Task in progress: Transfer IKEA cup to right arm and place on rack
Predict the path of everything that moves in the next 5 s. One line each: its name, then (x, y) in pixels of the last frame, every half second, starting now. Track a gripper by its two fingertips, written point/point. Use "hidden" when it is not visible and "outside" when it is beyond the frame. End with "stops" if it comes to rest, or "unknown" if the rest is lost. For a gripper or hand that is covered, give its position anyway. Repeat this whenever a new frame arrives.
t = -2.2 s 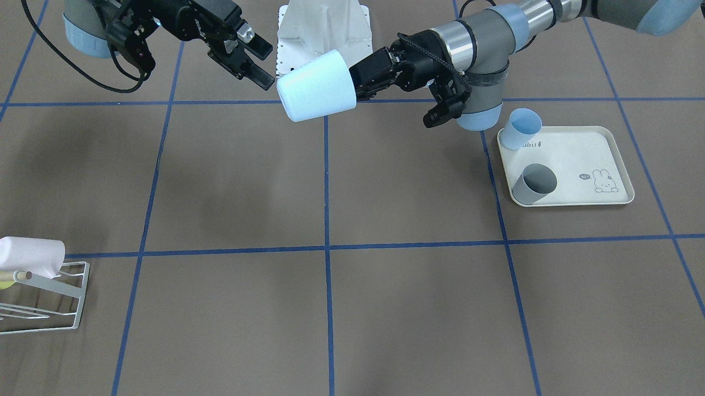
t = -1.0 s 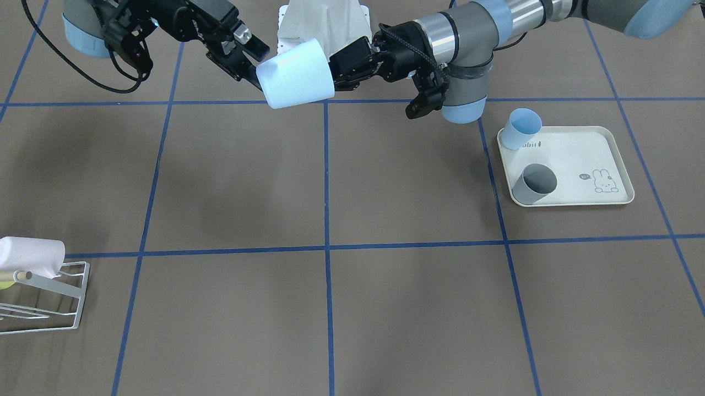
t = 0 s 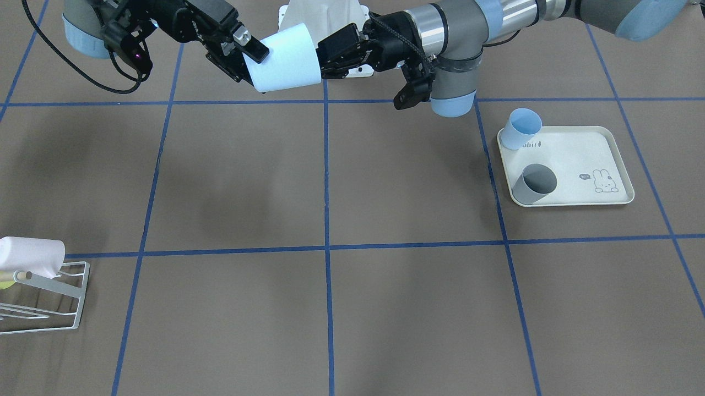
light blue cup: (283, 58) (282, 56) (281, 54) (274, 61) (258, 82) (239, 106) (182, 161) (125, 216) (73, 265) (48, 283) (22, 302)
robot's left gripper: (290, 70)/(290, 70) (286, 68)/(286, 67) (286, 65)/(286, 64) (286, 70)/(285, 51) (305, 89)/(299, 57) (319, 103)/(312, 69) (335, 128)/(317, 90) (367, 147)/(332, 113) (411, 157)/(369, 128) (420, 152)/(377, 124) (418, 151)/(375, 123)
robot's right gripper: (267, 58)/(269, 88) (269, 62)/(271, 88) (272, 67)/(274, 87) (272, 67)/(274, 87) (262, 74)/(264, 93) (231, 117)/(232, 133) (185, 178)/(172, 189) (117, 228)/(87, 233) (73, 288)/(34, 286) (31, 344)/outside outside

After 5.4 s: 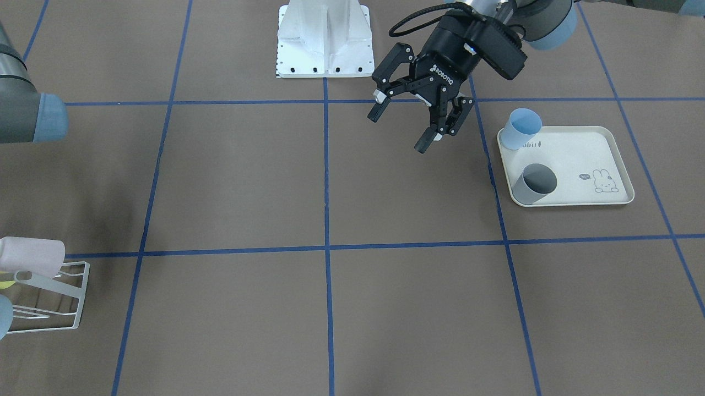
light blue cup: (3, 316) (2, 310) (1, 307) (1, 307) (6, 308) (12, 310) (18, 312) stops
robot's left gripper: (417, 150)/(374, 122) (416, 149)/(373, 120) (416, 148)/(372, 119) (415, 147)/(372, 118) (415, 147)/(372, 118) (416, 148)/(373, 118) (418, 148)/(375, 119) (441, 140)/(392, 115) (522, 140)/(469, 123) (582, 145)/(536, 129) (591, 141)/(550, 129)
robot's right gripper: outside outside outside outside outside outside outside outside (8, 240)/outside (19, 222)/outside (23, 215)/outside

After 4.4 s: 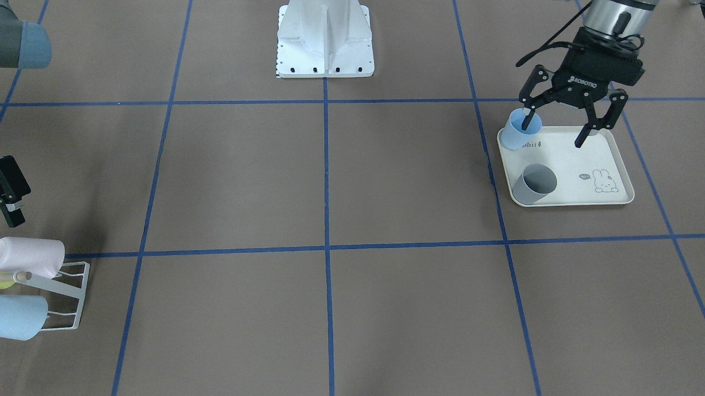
light blue cup: (520, 129) (520, 129) (520, 129) (520, 128) (520, 127) (521, 126) (503, 129) (467, 137) (430, 145) (405, 148) (390, 147)
robot's left gripper: (574, 145)/(525, 130) (588, 143)/(547, 130) (593, 136)/(554, 127) (573, 135)/(536, 124) (548, 129)/(516, 119) (531, 128)/(528, 127) (537, 133)/(536, 132) (495, 148)/(493, 148) (444, 148)/(442, 147) (423, 155)/(421, 154) (404, 150)/(402, 150)
robot's right gripper: (16, 225)/outside (22, 216)/outside (27, 214)/outside (35, 213)/outside (37, 213)/outside (36, 213)/outside (45, 208)/outside (101, 202)/(58, 208) (151, 183)/(116, 191) (193, 158)/(163, 169) (241, 122)/(220, 135)

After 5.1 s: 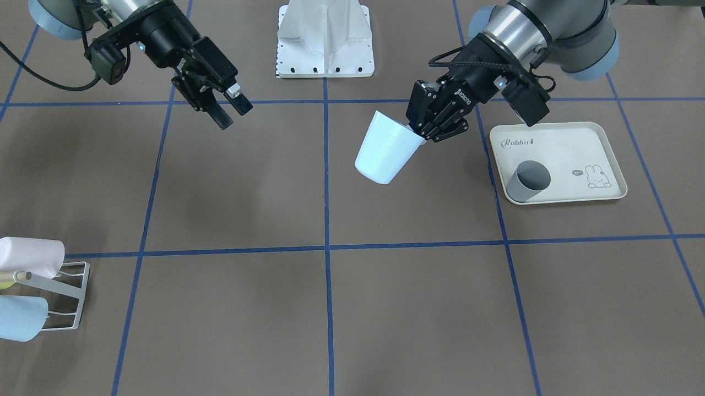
light blue cup: (388, 147) (361, 123) (347, 91) (334, 58) (329, 50) (326, 47) (323, 45) (321, 42) (306, 58) (276, 97) hidden
robot's left gripper: (400, 151)/(399, 150) (365, 132)/(364, 131) (343, 88)/(342, 87) (334, 69)/(334, 68) (332, 65)/(332, 64) (330, 64)/(330, 63) (324, 61)/(324, 59) (320, 58)/(320, 57) (323, 64)/(323, 53) (371, 106)/(369, 64) (391, 133)/(380, 94)
robot's right gripper: (248, 113)/(230, 126) (295, 74)/(283, 91) (311, 56)/(303, 75) (310, 53)/(304, 72) (309, 57)/(302, 75) (312, 59)/(304, 77) (311, 60)/(304, 77) (313, 64)/(307, 78) (315, 65)/(309, 77) (284, 103)/(274, 115) (168, 212)/(146, 215)

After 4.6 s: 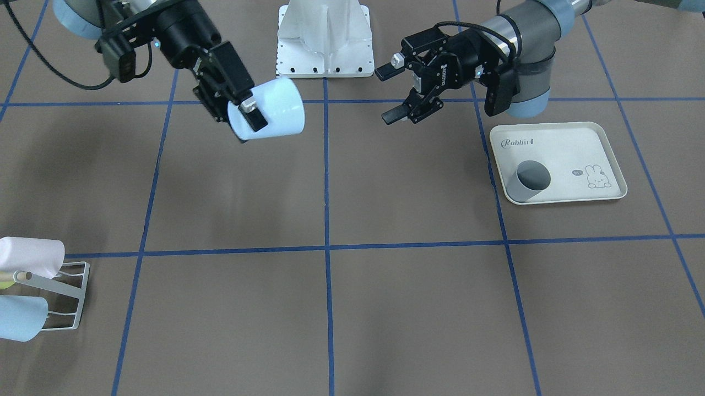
robot's left gripper: (383, 118)/(377, 77) (392, 134)/(381, 96) (393, 137)/(381, 100) (393, 138)/(381, 102) (393, 141)/(381, 105) stops
robot's right gripper: (261, 130)/(248, 140) (114, 248)/(89, 247) outside outside outside outside outside outside outside outside outside

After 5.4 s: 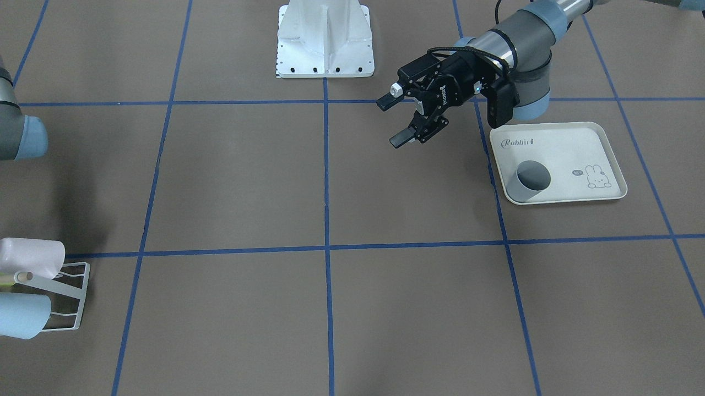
robot's left gripper: (392, 143)/(380, 108) (396, 148)/(381, 112) (421, 171)/(396, 139) (497, 205)/(461, 178) (595, 208)/(551, 186) (599, 197)/(559, 181) (593, 187)/(553, 177) (572, 185)/(534, 175) (557, 184)/(529, 176) (541, 181)/(540, 181) (542, 174)/(541, 174)
robot's right gripper: outside outside outside outside (20, 232)/outside (73, 206)/(20, 212) (84, 202)/(32, 208) (87, 201)/(36, 207) (89, 201)/(37, 208) (89, 201)/(37, 207) (113, 196)/(67, 203)

